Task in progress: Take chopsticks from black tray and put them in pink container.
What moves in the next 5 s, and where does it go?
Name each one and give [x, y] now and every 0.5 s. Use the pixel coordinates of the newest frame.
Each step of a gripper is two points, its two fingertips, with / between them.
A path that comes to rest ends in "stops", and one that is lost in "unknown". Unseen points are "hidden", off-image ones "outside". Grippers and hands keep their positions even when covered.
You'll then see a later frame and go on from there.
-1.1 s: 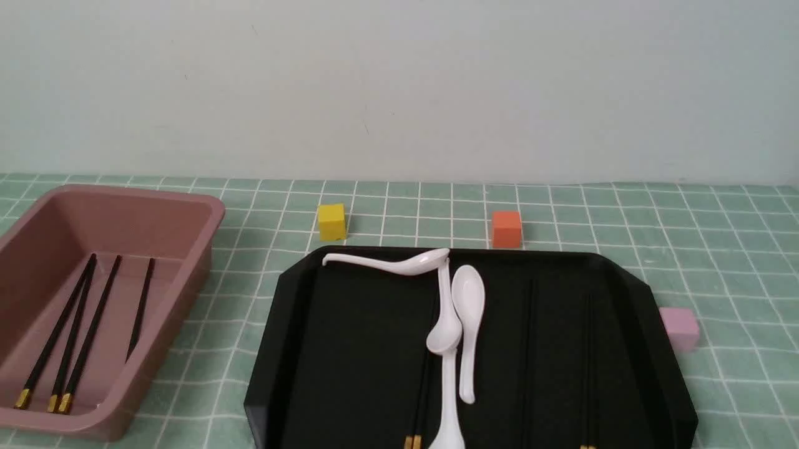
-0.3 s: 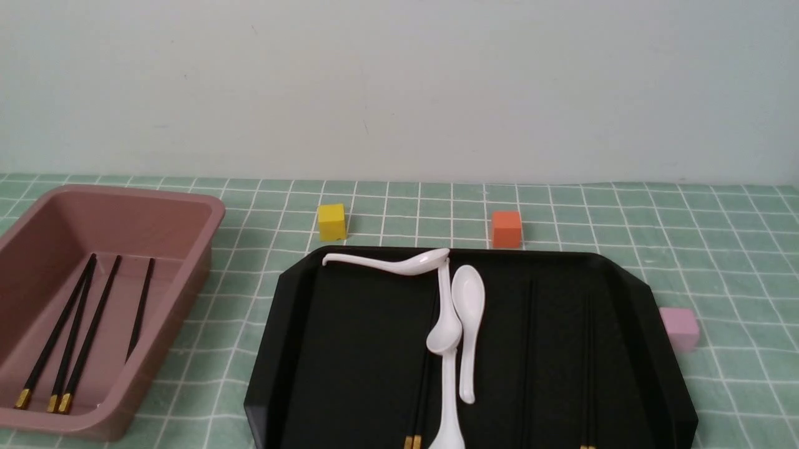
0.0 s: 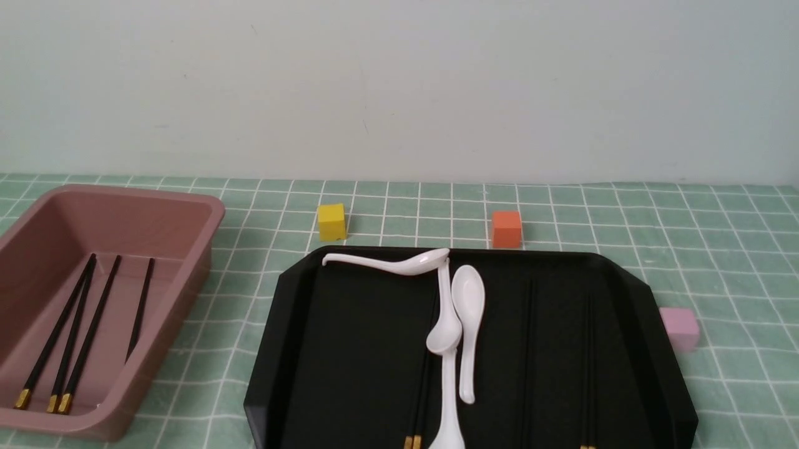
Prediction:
black chopstick with gold band: [417, 377] [417, 377] [417, 377] [417, 377] [417, 377] [417, 377] [417, 377] [413, 374] [386, 352] [273, 256] [88, 235]
black chopstick with gold band: [424, 377] [424, 377] [424, 377] [424, 377] [424, 377] [424, 377] [424, 377] [421, 374] [394, 351] [281, 255] [96, 233]
white soup spoon: [468, 322] [468, 322] [468, 322] [468, 322] [468, 322] [468, 322] [468, 322] [468, 322] [469, 323] [489, 324] [474, 323]
robot's left gripper: outside outside [76, 363]/[76, 363] [236, 435]/[236, 435] [367, 404]/[369, 404] [406, 400]/[449, 402] [402, 410]/[444, 415] [404, 417]/[437, 424] [400, 418]/[413, 420] [278, 284]/[294, 283] [82, 272]/[98, 270]

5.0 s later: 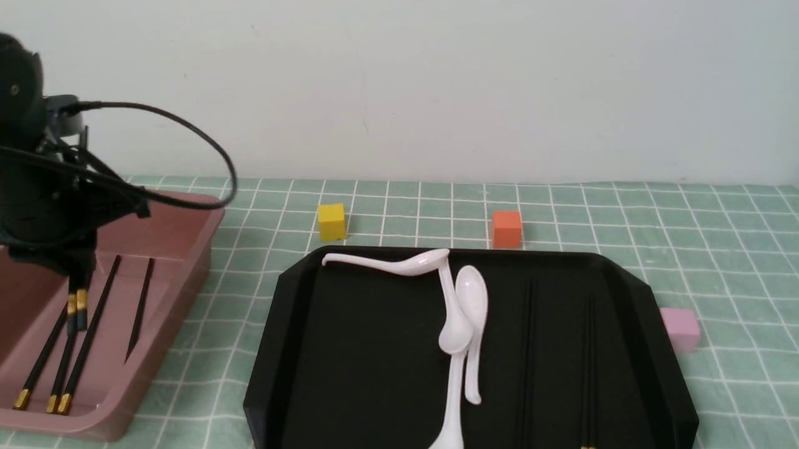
black chopstick with gold band: [76, 234] [93, 277] [109, 319] [112, 328] stops
black chopstick with gold band: [84, 232] [101, 277] [119, 323] [122, 332] stops
robot's left gripper: [79, 267]/[95, 264] [97, 315]/[112, 313] [67, 331]/[93, 326] [89, 339]/[89, 339] [102, 412]/[103, 412] [68, 367]/[68, 367] [23, 440]/[23, 440] outside stops

